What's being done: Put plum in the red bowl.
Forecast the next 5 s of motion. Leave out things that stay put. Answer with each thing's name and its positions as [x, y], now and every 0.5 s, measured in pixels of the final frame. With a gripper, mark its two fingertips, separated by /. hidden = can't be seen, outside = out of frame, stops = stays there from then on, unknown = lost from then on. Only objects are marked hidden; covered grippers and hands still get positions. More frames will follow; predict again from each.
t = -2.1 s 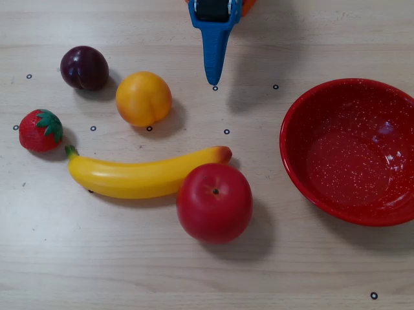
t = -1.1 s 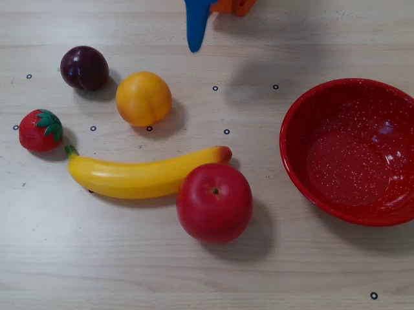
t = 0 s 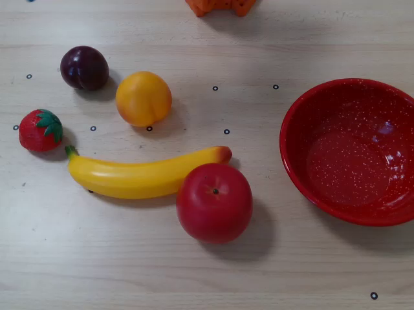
blue gripper: [30, 1]/[52, 0] [51, 19]/[76, 0] [68, 50]/[91, 8] [67, 71]/[87, 29] [68, 82]/[89, 39] [71, 92]/[90, 48] [74, 101]/[88, 55] [76, 107]/[85, 57] [81, 108]/[83, 57] [87, 106]/[83, 57] [94, 103]/[83, 57]

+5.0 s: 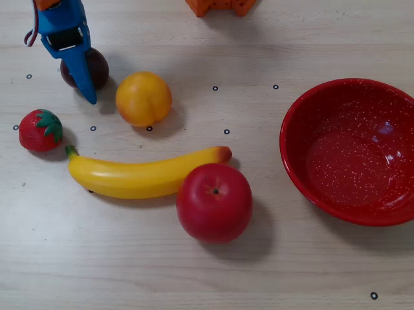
dark purple plum: [85, 68] [87, 64] [91, 47] [53, 18] [120, 0] [312, 0] [357, 55] [355, 117] [350, 145] [346, 144] [368, 172]
blue gripper: [94, 103]/[83, 57] [94, 96]/[83, 56] [94, 80]/[90, 41] [37, 32]/[66, 15] [93, 3]/[136, 0] [336, 5]/[303, 0] [387, 78]/[336, 59] [403, 93]/[343, 82] [364, 70]/[323, 67] [249, 36]/[248, 33] [212, 72]/[213, 69]

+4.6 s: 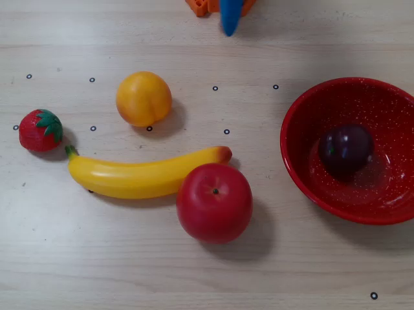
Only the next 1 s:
dark purple plum: [346, 150] [373, 177] [356, 185]
blue gripper: [229, 36]/[229, 33] [208, 81]/[210, 78] [213, 87]/[213, 84]

